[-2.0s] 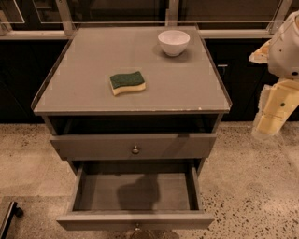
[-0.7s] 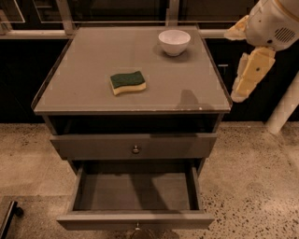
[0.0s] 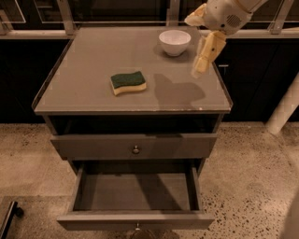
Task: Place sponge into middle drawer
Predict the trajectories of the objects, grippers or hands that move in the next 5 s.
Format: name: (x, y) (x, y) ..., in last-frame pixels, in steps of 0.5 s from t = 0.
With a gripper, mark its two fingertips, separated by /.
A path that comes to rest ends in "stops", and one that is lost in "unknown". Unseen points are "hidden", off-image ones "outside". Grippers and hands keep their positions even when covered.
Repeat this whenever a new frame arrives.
robot gripper: (196, 76)/(185, 21) (170, 75)/(161, 25) (157, 80)/(148, 35) (147, 86)/(138, 45) (141, 91)/(131, 53) (137, 95)/(127, 60) (135, 99)/(127, 66) (131, 97)/(125, 73) (130, 94)/(125, 77) (131, 92)/(126, 76) (134, 90)/(128, 73)

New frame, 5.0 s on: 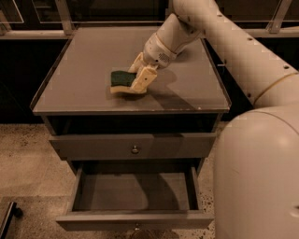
green and yellow sponge: (128, 83) (135, 76) (149, 95) (167, 127) (171, 145) (171, 155) (170, 171) (169, 181) (167, 186) (166, 190) (165, 194)
robot gripper: (134, 90)/(128, 73) (141, 88)/(138, 63) (154, 109)/(155, 82) (169, 142)/(177, 115) (171, 160)/(181, 133) (171, 170)/(181, 143) (170, 185)/(178, 162) (169, 194)/(177, 173) (166, 197)/(175, 178) (166, 200)/(174, 184) (164, 202)/(172, 189)

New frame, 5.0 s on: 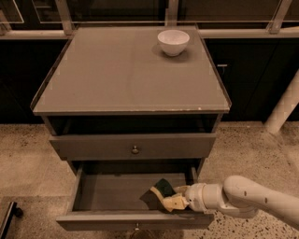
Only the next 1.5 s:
green and yellow sponge: (165, 194) (162, 195) (159, 195) (158, 195)
robot gripper: (164, 202)/(172, 189) (160, 202)/(169, 191) (157, 201)/(166, 190) (156, 202)/(165, 191)

